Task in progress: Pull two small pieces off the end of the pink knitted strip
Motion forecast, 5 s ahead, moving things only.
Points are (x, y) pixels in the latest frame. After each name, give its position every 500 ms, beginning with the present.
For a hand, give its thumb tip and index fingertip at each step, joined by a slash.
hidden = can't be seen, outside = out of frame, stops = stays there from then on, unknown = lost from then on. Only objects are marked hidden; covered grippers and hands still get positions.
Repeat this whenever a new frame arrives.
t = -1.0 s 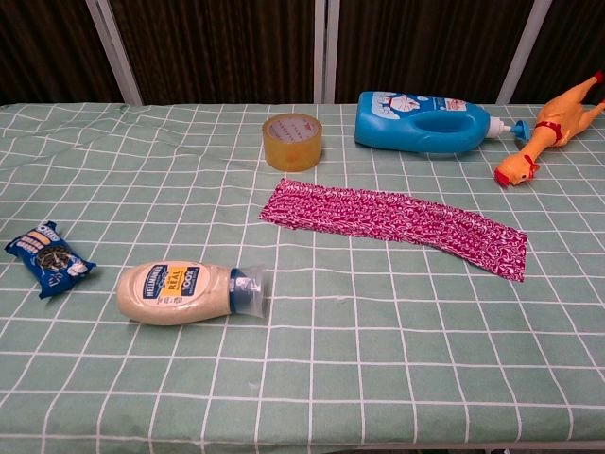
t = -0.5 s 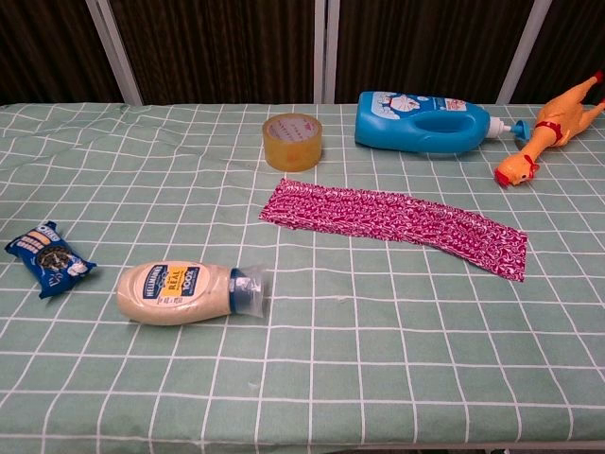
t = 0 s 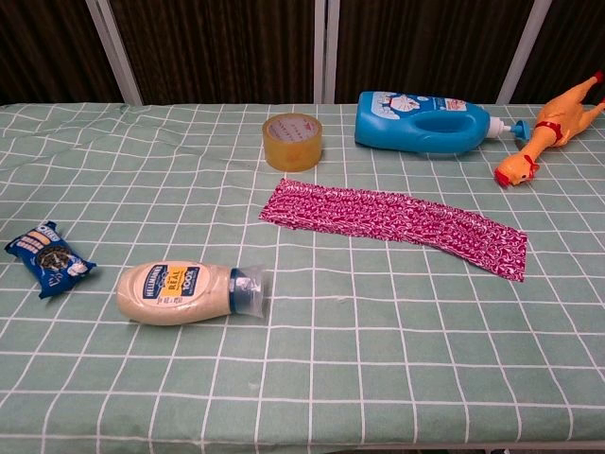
pink patterned card: (502, 252) (502, 252) (502, 252) (502, 252) (504, 256) (512, 278) (506, 302) (480, 316) (437, 316) (420, 314) (418, 314)
pink patterned card: (497, 250) (497, 250) (497, 250) (497, 250) (498, 253) (502, 270) (498, 281) stops
grey and black robot hand: outside outside outside (594, 274)/(527, 229) (573, 291)/(504, 247) (584, 315)/(509, 266) (582, 340)/(500, 288) (563, 360)/(476, 305) (520, 359)/(435, 305) (532, 336)/(447, 283) (558, 327)/(479, 276)

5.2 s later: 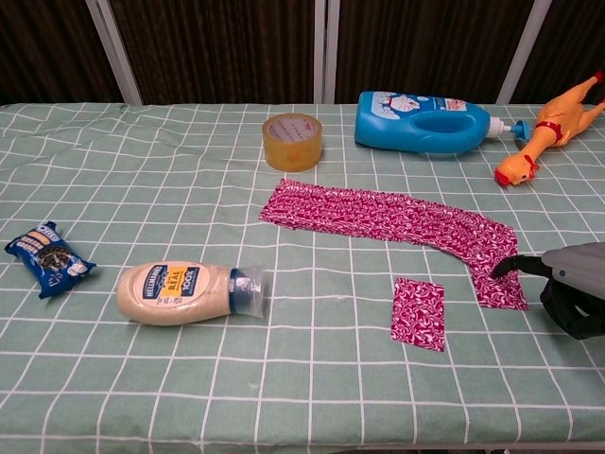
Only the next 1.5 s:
pink patterned card: (497, 283) (513, 281) (563, 288) (603, 302)
grey and black robot hand: (569, 324)/(493, 275) (585, 324)/(508, 274) (603, 337)/(558, 286) outside

